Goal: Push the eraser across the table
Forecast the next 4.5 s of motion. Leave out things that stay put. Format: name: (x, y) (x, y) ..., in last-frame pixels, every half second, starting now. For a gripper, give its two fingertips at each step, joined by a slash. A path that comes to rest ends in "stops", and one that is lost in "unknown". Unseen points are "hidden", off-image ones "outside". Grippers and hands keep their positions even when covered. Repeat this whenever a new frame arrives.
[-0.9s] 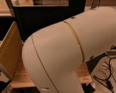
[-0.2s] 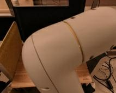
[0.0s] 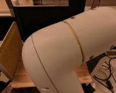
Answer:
black and white striped eraser: hidden hidden hidden (60, 61) (60, 61) (60, 61) (60, 61) (59, 61) (55, 61) (53, 60)
robot's right gripper: (64, 54)/(76, 53) (64, 54)/(76, 53) (67, 54)/(73, 54) (69, 54)/(70, 54) (66, 58)/(67, 58) (66, 58)/(66, 58) (65, 60)/(66, 59) (64, 62)/(65, 62) (59, 64)/(60, 63) (55, 62)/(55, 62)

